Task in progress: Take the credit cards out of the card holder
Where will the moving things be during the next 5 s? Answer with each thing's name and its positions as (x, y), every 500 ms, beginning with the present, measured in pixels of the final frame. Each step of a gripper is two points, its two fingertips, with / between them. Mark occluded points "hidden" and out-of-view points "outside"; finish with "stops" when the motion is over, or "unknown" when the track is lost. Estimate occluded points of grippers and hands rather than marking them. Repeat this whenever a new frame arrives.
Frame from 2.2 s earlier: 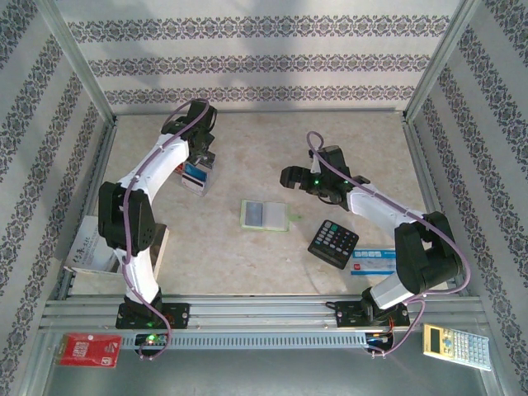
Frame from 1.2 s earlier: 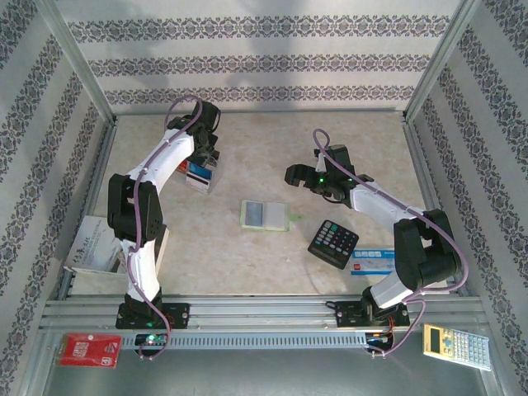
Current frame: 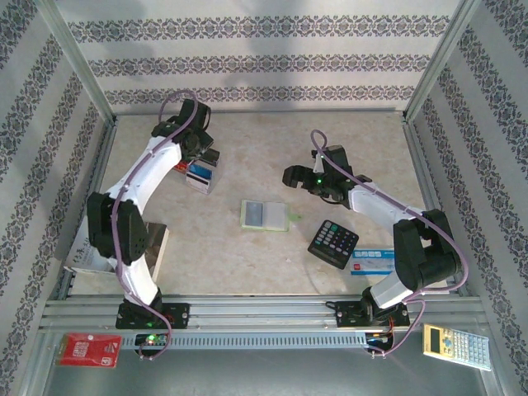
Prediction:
robot's left gripper: (194, 151)/(203, 142) (180, 173)/(205, 162) (174, 180)/(203, 174) (176, 180)/(204, 173) (180, 180)/(206, 172) (187, 183)/(210, 175) (214, 195)/(226, 189) (243, 210)/(249, 208) stops
robot's right gripper: (285, 177)/(307, 184) (266, 190)/(290, 193) (256, 208)/(280, 209) (247, 211)/(270, 210) (252, 216)/(273, 214) (257, 216)/(273, 214) (262, 214)/(273, 214) (263, 213)/(272, 213) (264, 214)/(274, 214) (287, 216)/(299, 218) (288, 197)/(299, 201)

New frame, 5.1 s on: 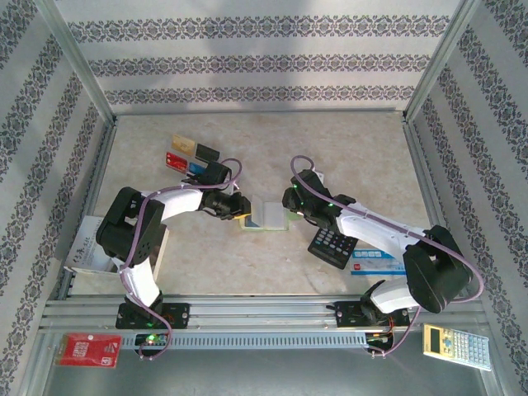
robot's left gripper: (247, 213)/(251, 211) (265, 211)/(268, 210) (269, 215)/(271, 215) (250, 199)/(253, 198) (243, 206)/(246, 205) (244, 212)/(245, 211) stops
robot's right gripper: (287, 197)/(298, 200) (291, 202)/(300, 205) (293, 203)/(302, 206) (273, 203)/(278, 205) (260, 210)/(263, 211) (261, 214)/(263, 215) stops

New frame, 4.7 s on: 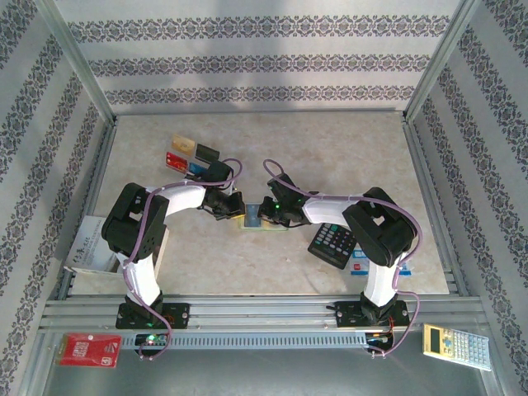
blue credit card: (253, 215) (257, 217) (258, 217) (258, 217) (261, 216) (266, 215) (262, 208) (259, 201) (256, 194) stops
robot's left gripper: (243, 213)/(244, 213) (242, 213)/(244, 212) (240, 212)/(244, 211) (248, 215)/(250, 215) (248, 215)/(250, 214) (246, 214)/(250, 213) (236, 204)/(247, 198) (245, 196)/(254, 187) (248, 194)/(252, 190) stops
robot's right gripper: (259, 216)/(261, 217) (265, 217)/(265, 217) (267, 217)/(267, 218) (266, 216)/(269, 218) (264, 217)/(267, 218) (272, 215)/(273, 215) (275, 200)/(275, 201) (264, 195)/(264, 195) stops

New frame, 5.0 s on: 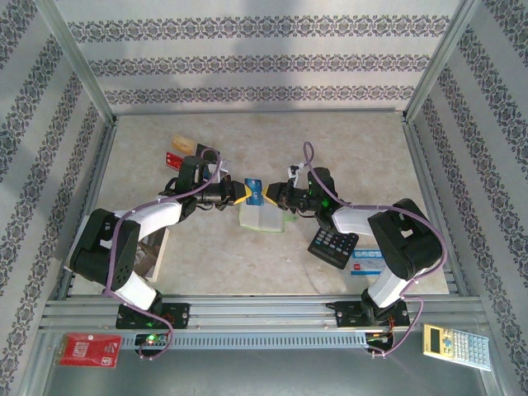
blue credit card: (253, 192) (227, 189) hidden (200, 172) (201, 172) (204, 170) (204, 170) (204, 170) (204, 169) hidden hidden
robot's left gripper: (251, 191)/(251, 191) (226, 190)/(226, 190) (195, 177)/(195, 177) (193, 168)/(193, 168) (196, 165)/(196, 165) (199, 166)/(199, 166) (202, 167)/(202, 167) (201, 171)/(203, 168) (200, 171)/(204, 165) (192, 165)/(201, 156) (203, 176)/(221, 166)
robot's right gripper: (262, 192)/(263, 194) (273, 197)/(281, 203) (287, 194)/(310, 201) (289, 186)/(313, 192) (289, 184)/(312, 190) (289, 185)/(312, 191) (289, 185)/(313, 191) (289, 184)/(313, 190) (289, 184)/(313, 191) (288, 186)/(313, 192) (281, 190)/(306, 194)

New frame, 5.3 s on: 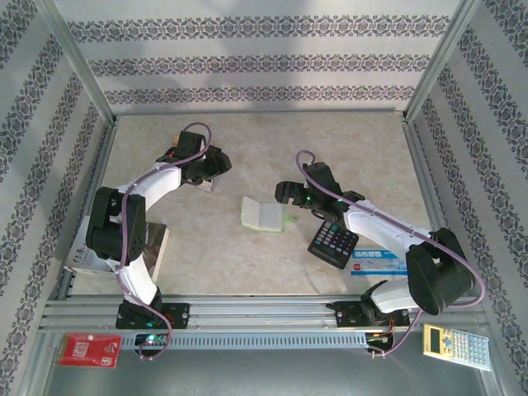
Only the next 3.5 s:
robot's left gripper: (209, 172)/(227, 164) (210, 169)/(229, 162) (188, 158)/(213, 153) (155, 177)/(186, 172) (129, 199)/(159, 189) (147, 189)/(175, 185) (150, 187)/(178, 183) (152, 182)/(181, 180)
robot's right gripper: (280, 191)/(305, 194) (280, 191)/(306, 195) (287, 184)/(315, 186) (315, 175)/(346, 177) (358, 185)/(389, 193) (353, 185)/(383, 189) (345, 180)/(373, 182) (344, 179)/(372, 181)

